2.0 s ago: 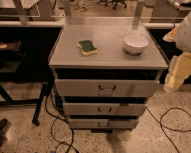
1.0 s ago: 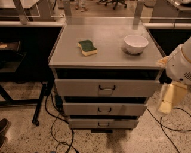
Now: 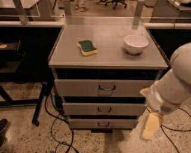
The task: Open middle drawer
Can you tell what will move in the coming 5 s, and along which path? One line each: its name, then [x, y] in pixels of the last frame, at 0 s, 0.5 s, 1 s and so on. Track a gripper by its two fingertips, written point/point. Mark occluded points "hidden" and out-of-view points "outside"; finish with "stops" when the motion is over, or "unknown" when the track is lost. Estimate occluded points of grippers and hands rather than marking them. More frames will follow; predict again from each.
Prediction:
robot gripper: [144, 139]/[140, 92] [143, 144]/[139, 97] [141, 149]/[137, 103] [128, 149]/[128, 110] [124, 148]/[125, 111] [121, 147]/[123, 113] [115, 141]/[119, 111] [114, 135]/[120, 108] [113, 132]/[120, 107] [113, 129]/[120, 106] [113, 126]/[120, 105]

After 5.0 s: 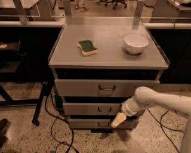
gray drawer with metal handle: [104, 107] [104, 107] [104, 107] [104, 107] [104, 109] [104, 110] [105, 112] [105, 113] [105, 115] stops
robot gripper: [113, 126]/[120, 105] [112, 124]/[119, 105] [111, 123]/[118, 105] [111, 124]/[117, 105] [111, 126]/[117, 107] [110, 129]/[116, 108] [111, 130]/[116, 109] [117, 138]/[123, 114] [124, 146]/[130, 119] [118, 138]/[124, 115] [115, 135]/[120, 113]

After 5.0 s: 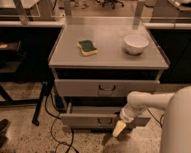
gray drawer with metal handle: [105, 115] [105, 115] [105, 117] [105, 120] [105, 121] stops
robot gripper: [115, 135]/[120, 113] [114, 137]/[119, 115] [115, 140]/[119, 117] [120, 144]/[125, 121] [128, 149]/[132, 125] [133, 152]/[138, 129] [132, 152]/[138, 129] [132, 152]/[138, 129] [133, 151]/[139, 127] [132, 151]/[137, 127] [127, 152]/[132, 128]

